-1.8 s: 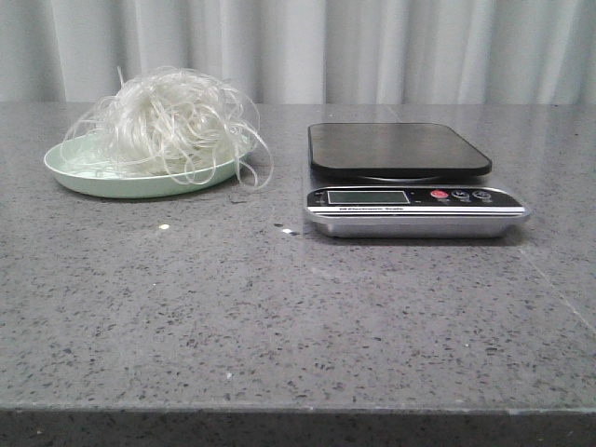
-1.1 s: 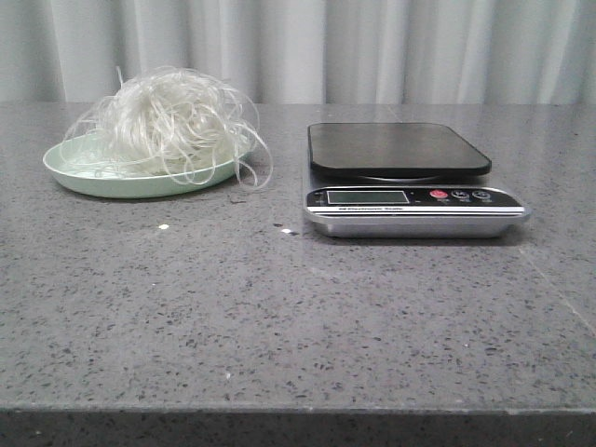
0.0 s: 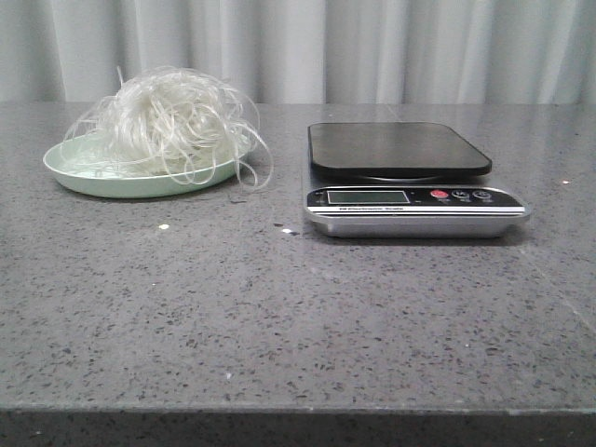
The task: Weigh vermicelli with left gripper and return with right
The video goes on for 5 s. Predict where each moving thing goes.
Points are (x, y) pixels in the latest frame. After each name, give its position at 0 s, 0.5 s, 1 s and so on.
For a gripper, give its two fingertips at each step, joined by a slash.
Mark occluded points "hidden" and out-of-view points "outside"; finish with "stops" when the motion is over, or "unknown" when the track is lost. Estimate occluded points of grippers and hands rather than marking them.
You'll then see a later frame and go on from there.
white vermicelli bundle: (171, 126) (171, 126) (171, 126) (174, 128) (181, 130) (187, 124) (213, 101) (292, 98) (370, 94) (401, 95) (401, 99)
left gripper: outside outside outside (112, 79)/(170, 81) (137, 108)/(182, 114) (158, 99)/(177, 103) (187, 60)/(205, 63) (269, 50)/(288, 53) (352, 39)/(370, 43) outside outside

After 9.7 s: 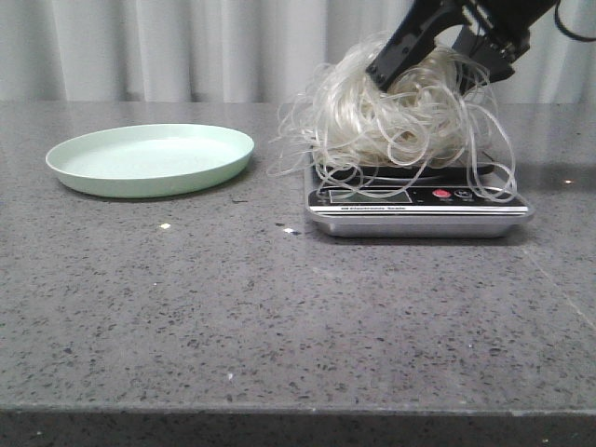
white vermicelli bundle: (396, 108) hidden hidden hidden hidden (155, 77) (163, 94) (178, 125) stops
right gripper: (376, 82)/(441, 92) outside outside outside outside (138, 44)/(167, 48) (134, 47)/(169, 54) (124, 42)/(173, 55) outside outside outside

